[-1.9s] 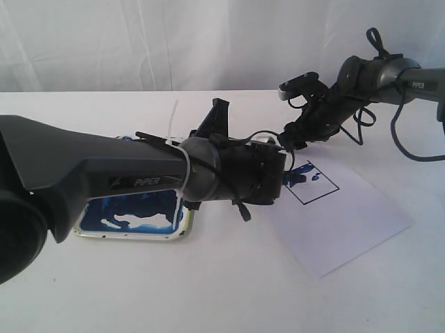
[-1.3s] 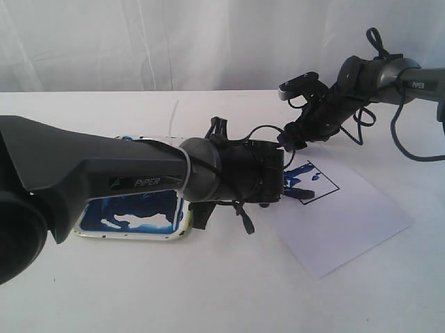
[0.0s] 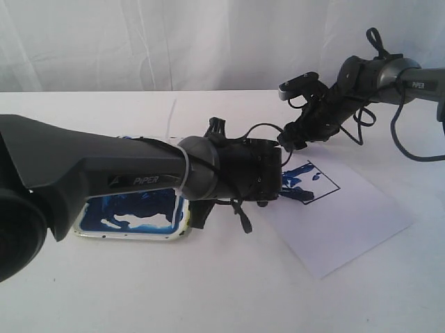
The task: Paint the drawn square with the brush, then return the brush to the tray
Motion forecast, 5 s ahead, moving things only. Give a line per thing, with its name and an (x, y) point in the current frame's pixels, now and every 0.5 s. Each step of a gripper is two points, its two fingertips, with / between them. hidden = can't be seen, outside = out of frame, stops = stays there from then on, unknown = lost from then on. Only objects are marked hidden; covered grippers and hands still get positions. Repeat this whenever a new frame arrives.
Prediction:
black paintbrush: (229, 180) (218, 157) (217, 150) (220, 155) (218, 156) (213, 152) (213, 146) (224, 150) (221, 147) (219, 144) (218, 144)
white paper sheet with drawn square: (318, 202) (316, 202) (316, 202) (316, 202) (313, 202) (306, 203) stops
robot's left gripper: (193, 162)/(192, 174) (190, 136)/(187, 147) (192, 126)/(188, 136) (193, 131)/(190, 142) (193, 136)/(189, 146) (185, 127)/(182, 137) (185, 121)/(182, 131) (198, 126)/(193, 136) (183, 121)/(179, 131) (186, 121)/(183, 132) (200, 119)/(196, 129)

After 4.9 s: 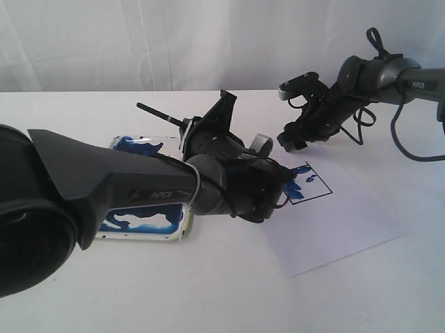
black paintbrush: (217, 142) (224, 153) (228, 161) (222, 162) (226, 158) (234, 171) (229, 173) (225, 172) (223, 173) (225, 178) (227, 175)
white paper sheet with drawn square: (306, 203) (306, 203) (305, 202) (299, 200) (300, 200) (300, 200) (299, 200) (295, 200) stops
robot's left gripper: (194, 117)/(191, 128) (208, 128)/(204, 138) (203, 140)/(200, 151) (192, 147)/(189, 158) (197, 134)/(194, 145) (205, 150)/(202, 161) (198, 157)/(197, 168) (198, 164)/(197, 175) (198, 154)/(196, 165) (195, 163)/(193, 174) (198, 156)/(196, 167)

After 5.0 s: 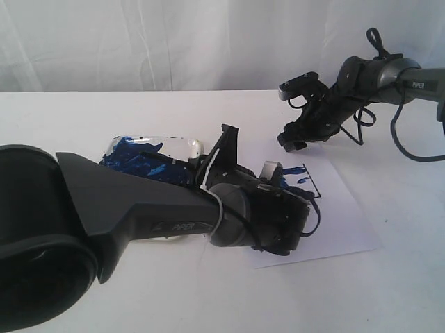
black paintbrush: (227, 175) (233, 173) (238, 172) (235, 169) (230, 165) (230, 165) (231, 164) (228, 162) (226, 159) (237, 158) (253, 164)
white paper sheet with drawn square: (293, 200) (293, 200) (294, 200) (293, 200) (294, 200) (295, 200) (296, 200) (297, 200) (297, 200) (313, 200) (330, 197)
robot's left gripper: (198, 156)/(196, 167) (205, 145)/(203, 156) (208, 152)/(205, 163) (206, 151)/(204, 161) (200, 147)/(198, 157) (206, 149)/(203, 159) (201, 147)/(199, 158) (197, 145)/(195, 156) (196, 141)/(194, 151) (210, 140)/(207, 150) (232, 149)/(228, 160)

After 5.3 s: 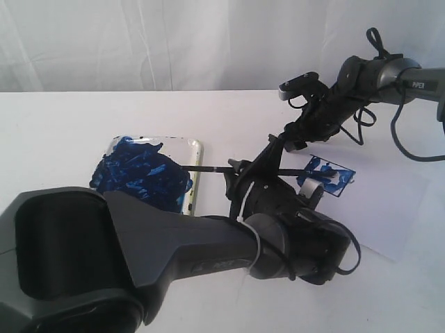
black paintbrush: (257, 171) (255, 170) (253, 169) (249, 162) (247, 164) (247, 172) (242, 169) (234, 155) (235, 159) (230, 166) (231, 172)
white paper sheet with drawn square: (334, 195) (331, 197) (327, 199) (318, 201) (314, 202) (310, 201) (307, 201) (307, 201) (307, 201) (296, 199) (288, 197)
robot's left gripper: (237, 161)/(232, 174) (238, 162)/(233, 175) (235, 157)/(228, 170) (231, 146)/(225, 157) (235, 148)/(229, 158) (238, 158)/(232, 169) (240, 157)/(234, 168) (217, 137)/(212, 148) (226, 147)/(221, 158) (221, 152)/(216, 162) (226, 160)/(220, 171)

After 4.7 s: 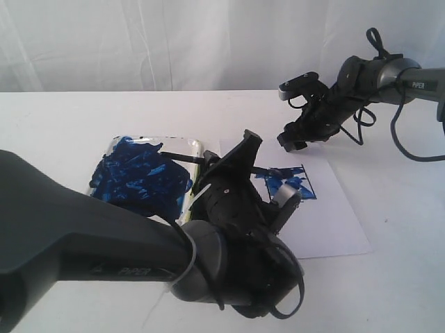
black paintbrush: (226, 166) (234, 176) (245, 189) (234, 180) (218, 175) (225, 179) (235, 178) (243, 176) (251, 173) (261, 173) (262, 177)
white paper sheet with drawn square: (287, 197) (288, 197) (287, 197) (284, 196) (283, 196) (287, 197) (311, 201) (313, 201) stops
robot's left gripper: (216, 151)/(211, 162) (226, 164)/(221, 175) (235, 179)/(229, 190) (228, 166)/(223, 178) (209, 163)/(205, 175) (218, 168)/(214, 180) (230, 166)/(226, 178) (250, 172)/(247, 184) (237, 161)/(234, 173) (251, 160)/(247, 172) (254, 164)/(251, 176)

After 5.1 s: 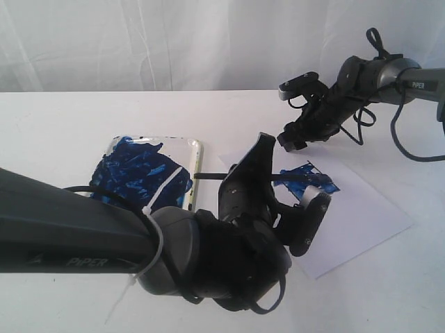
black paintbrush: (262, 178) (259, 180) (252, 174) (245, 167) (242, 164) (246, 165) (253, 168) (260, 175) (257, 179) (255, 184) (251, 189)
robot's left gripper: (251, 165)/(248, 176) (246, 167)/(243, 179) (233, 160)/(231, 171) (231, 152)/(229, 163) (228, 149)/(225, 160) (233, 153)/(230, 164) (255, 159)/(251, 170) (263, 168)/(258, 180) (260, 179)/(256, 191) (248, 174)/(244, 186) (241, 178)/(238, 190)

